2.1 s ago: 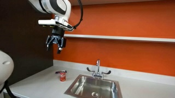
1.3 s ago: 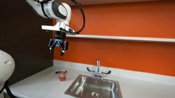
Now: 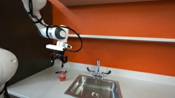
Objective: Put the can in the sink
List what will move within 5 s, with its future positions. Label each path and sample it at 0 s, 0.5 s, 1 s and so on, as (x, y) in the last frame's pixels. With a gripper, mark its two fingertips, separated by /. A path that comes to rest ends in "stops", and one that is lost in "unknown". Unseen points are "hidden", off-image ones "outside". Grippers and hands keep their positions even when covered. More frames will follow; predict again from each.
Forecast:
red soda can: (63, 76) (63, 76) (63, 76) (63, 76) (63, 76) (63, 76) (63, 76) (63, 76) (63, 76) (64, 75) (65, 73)
gripper: (62, 67)/(53, 65) (64, 71)/(55, 69) (64, 74)/(55, 72) (65, 75)/(57, 73) (67, 75)/(59, 73) (67, 75)/(59, 73) (67, 74)/(59, 73) (67, 74)/(60, 73) (66, 74)/(61, 74) (67, 74)/(62, 73) (67, 70)/(62, 70)

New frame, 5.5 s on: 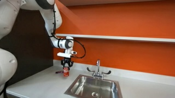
red soda can: (66, 72) (72, 74) (76, 76) (80, 79) (83, 81) (85, 83) (86, 86) (86, 90) (86, 91) stops
gripper: (69, 70)/(64, 69) (75, 72)/(70, 71) (79, 75)/(74, 73) (83, 78)/(79, 76) (86, 80)/(81, 78) (88, 83)/(83, 81) (89, 86)/(84, 83) (89, 90)/(85, 87) (89, 92)/(85, 88) stops

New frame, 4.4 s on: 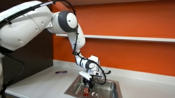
gripper: (89, 91)/(85, 88) (89, 91)/(85, 88) (89, 91)/(85, 88) (90, 91)/(84, 87) (90, 89)/(84, 85) (90, 86)/(84, 82) (88, 84)/(81, 80) (83, 83)/(75, 79) (75, 85)/(68, 81) (70, 86)/(62, 83) (70, 86)/(61, 82)

